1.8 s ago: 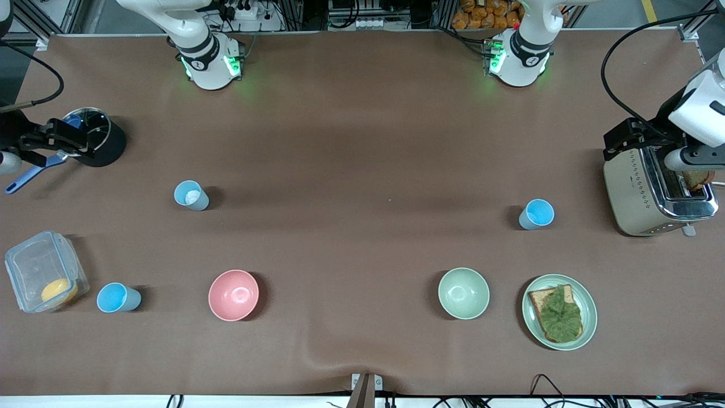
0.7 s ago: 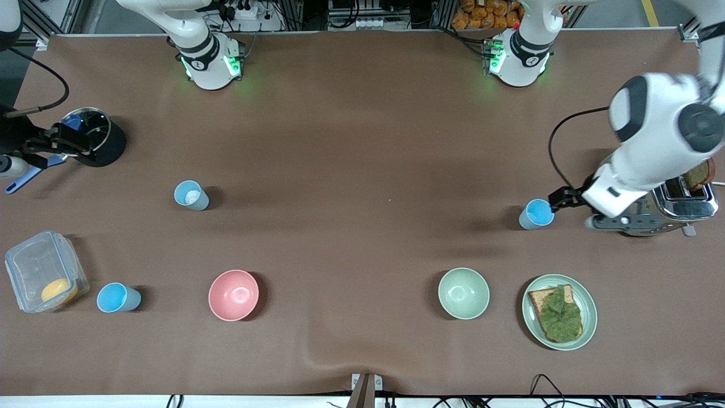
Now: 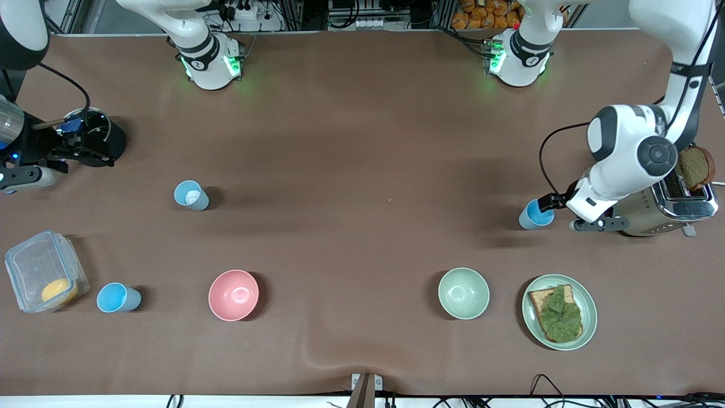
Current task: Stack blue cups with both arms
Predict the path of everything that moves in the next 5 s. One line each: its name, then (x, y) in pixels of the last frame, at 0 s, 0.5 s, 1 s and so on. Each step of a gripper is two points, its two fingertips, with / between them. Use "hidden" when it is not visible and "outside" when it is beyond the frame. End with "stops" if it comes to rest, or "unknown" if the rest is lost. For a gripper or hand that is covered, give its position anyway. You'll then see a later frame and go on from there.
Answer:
pale blue cup: (191, 195) (191, 195) (191, 195) (191, 195) (191, 195) (191, 195) (191, 195) (191, 195) (197, 197) (211, 200) (249, 198)
bright blue cup: (536, 214) (536, 214) (536, 216) (541, 217) (549, 208) (554, 191) (558, 175) (560, 170) stops
robot's left gripper: (542, 210)/(574, 208) (535, 216)/(565, 214) (539, 216)/(554, 216) (551, 221)/(552, 221) (569, 203)/(570, 203) (586, 176)/(587, 176) (576, 173)/(577, 173) stops
robot's right gripper: (68, 169)/(111, 162) (78, 171)/(119, 165) (84, 173)/(123, 169) (98, 186)/(134, 182) (121, 195)/(155, 192) (139, 209)/(170, 206) (149, 204)/(179, 201) (156, 198)/(185, 195) (176, 198)/(187, 197) (197, 202)/(198, 202) (253, 197)/(254, 197)

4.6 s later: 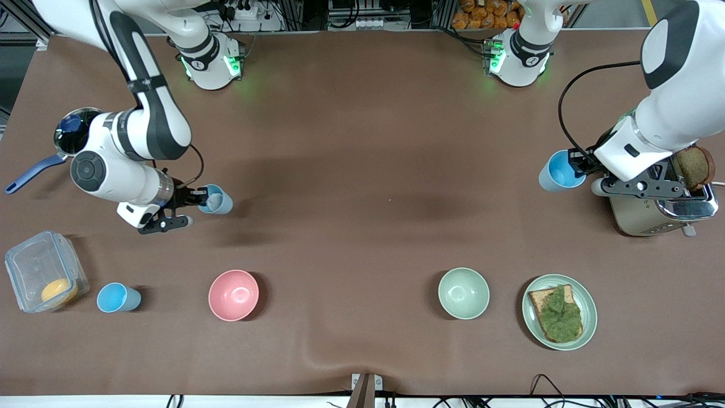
pale blue cup: (215, 201) (259, 197) (302, 194) (346, 191) stops
bright blue cup: (561, 170) (554, 169) (548, 169) (542, 168) (476, 170) (404, 174) (377, 178) (353, 183) (348, 184) stops
robot's left gripper: (577, 174)/(579, 174) (579, 175)/(580, 175) (579, 175)/(580, 175) (560, 172)/(561, 172) (488, 174)/(489, 175) (417, 177)/(418, 178) (369, 173)/(370, 173) (365, 176)/(366, 176) (360, 176)/(361, 176) (360, 182)/(361, 182) (354, 181)/(361, 182)
robot's right gripper: (202, 202)/(203, 202) (272, 195)/(273, 195) (332, 185)/(333, 185) (334, 187)/(343, 188) (314, 187)/(344, 191) (219, 213)/(254, 215) (149, 194)/(187, 197) (77, 154)/(116, 153) (52, 145)/(96, 143) (45, 133)/(89, 131) (35, 130)/(80, 129)

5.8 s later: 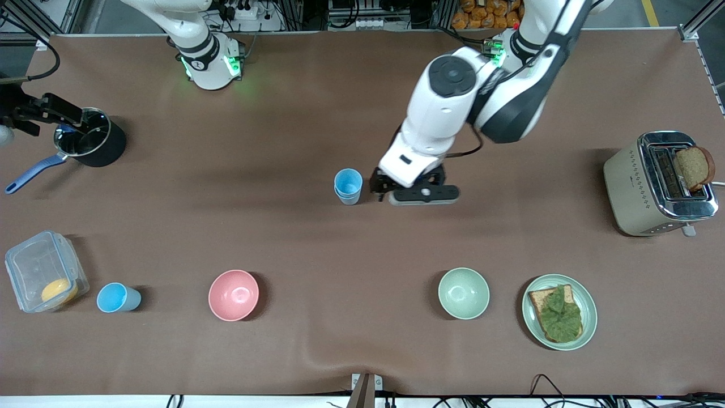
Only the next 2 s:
robot's left gripper: (382, 198)/(419, 197) (448, 209)/(486, 200) (532, 215)/(571, 202) (620, 178)/(664, 170) (623, 155)/(669, 150)
robot's right gripper: (40, 132)/(85, 130) (40, 132)/(85, 130) (46, 134)/(91, 131) (48, 135)/(93, 131) (56, 135)/(98, 130)

